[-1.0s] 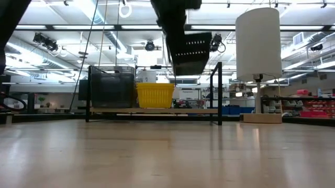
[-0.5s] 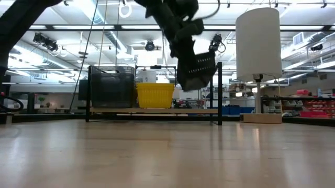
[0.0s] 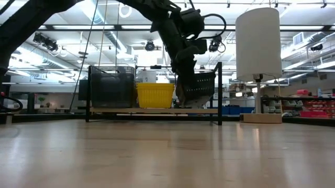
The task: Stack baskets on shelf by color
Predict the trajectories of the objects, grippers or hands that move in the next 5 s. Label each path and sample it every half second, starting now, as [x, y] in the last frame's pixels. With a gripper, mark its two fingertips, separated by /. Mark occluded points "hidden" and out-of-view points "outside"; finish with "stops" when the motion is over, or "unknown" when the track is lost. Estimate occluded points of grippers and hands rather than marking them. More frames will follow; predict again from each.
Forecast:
robot's left gripper: [196, 88]/[196, 88] [193, 84]/[195, 84] [194, 57]/[195, 55] [176, 38]/[177, 33] [152, 30]/[152, 24] [121, 24]/[120, 22] [97, 40]/[97, 40] [83, 49]/[83, 48] [83, 51]/[83, 51] [88, 52]/[88, 52] [88, 53]/[88, 52]
robot's right gripper: outside outside outside outside outside outside [251, 22]/[251, 23] [255, 40]/[255, 40] [250, 53]/[250, 54] stops

